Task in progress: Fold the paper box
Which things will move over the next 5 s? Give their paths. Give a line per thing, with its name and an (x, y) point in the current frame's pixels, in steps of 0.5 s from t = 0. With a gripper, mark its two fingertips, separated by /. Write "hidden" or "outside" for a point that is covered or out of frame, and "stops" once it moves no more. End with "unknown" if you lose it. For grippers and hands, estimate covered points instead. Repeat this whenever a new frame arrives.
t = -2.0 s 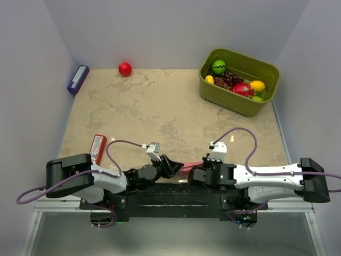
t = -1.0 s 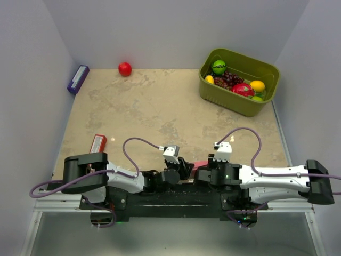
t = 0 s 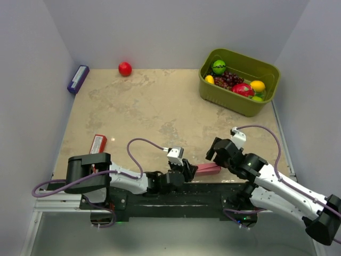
robot's right gripper: (208, 153)/(222, 159) (215, 158)/(223, 162) (218, 163)/(223, 165) (220, 163)/(225, 165) (220, 163)/(225, 166) (220, 164)/(222, 165) (220, 165)/(221, 165) (219, 166)/(224, 167) (218, 168)/(226, 169) (218, 170)/(227, 171) (216, 171)/(225, 172)

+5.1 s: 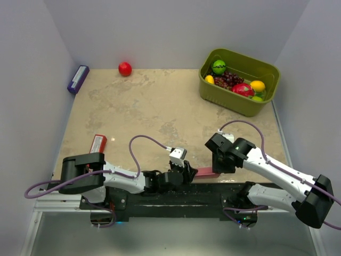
robot's right gripper: (216, 171)/(224, 172) (209, 159)/(225, 160) (217, 164)/(225, 166) (220, 166)/(226, 167) (223, 168)/(227, 169) (221, 165)/(225, 166) (221, 168)/(225, 169) (221, 168)/(225, 169) (221, 168)/(221, 168) (221, 169)/(222, 169) (220, 168)/(224, 168)

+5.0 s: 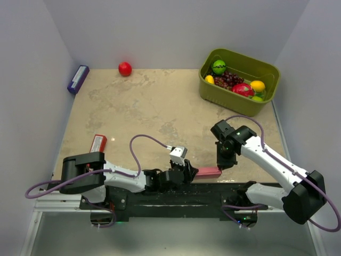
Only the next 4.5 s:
pink paper box: (207, 172) (203, 173) (199, 174) (192, 176) (187, 177) (187, 177) (186, 178) (186, 178) (189, 174) (197, 172)
robot's left gripper: (191, 171)/(195, 172) (189, 171)/(194, 172) (182, 169)/(188, 172) (166, 167)/(181, 173) (162, 172)/(176, 175) (164, 177)/(175, 179) (168, 180)/(176, 180) (173, 181)/(177, 181) (178, 160)/(181, 161) (168, 136)/(177, 140)
robot's right gripper: (220, 168)/(223, 168) (210, 164)/(227, 166) (205, 159)/(223, 162) (203, 162)/(220, 164) (198, 164)/(213, 165) (196, 169)/(207, 169) (196, 170)/(201, 170) (196, 170)/(199, 170) (190, 155)/(193, 154) (183, 138)/(188, 137)

